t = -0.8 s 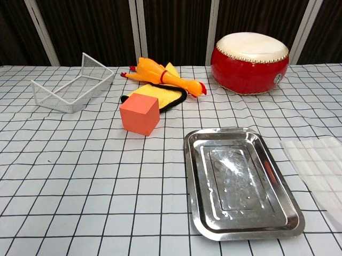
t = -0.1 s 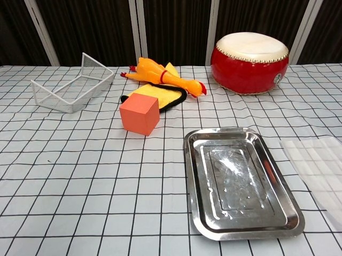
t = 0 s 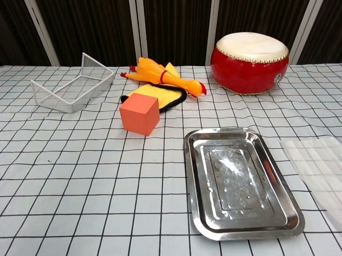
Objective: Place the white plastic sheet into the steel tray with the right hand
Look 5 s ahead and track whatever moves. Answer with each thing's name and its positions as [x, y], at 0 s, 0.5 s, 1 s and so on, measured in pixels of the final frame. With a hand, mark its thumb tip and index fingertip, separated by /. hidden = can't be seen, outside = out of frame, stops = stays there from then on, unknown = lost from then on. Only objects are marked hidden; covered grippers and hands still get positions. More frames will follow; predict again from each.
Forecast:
white plastic sheet: [330, 177] [330, 177] [330, 177] [330, 177] [324, 173] [318, 165] [289, 138] [263, 165] [251, 186] [241, 177] [237, 177]
right robot hand: outside outside outside outside outside outside outside [328, 210]/[329, 204] [313, 209]/[313, 203] [292, 204]/[292, 199] [284, 206]/[272, 183]

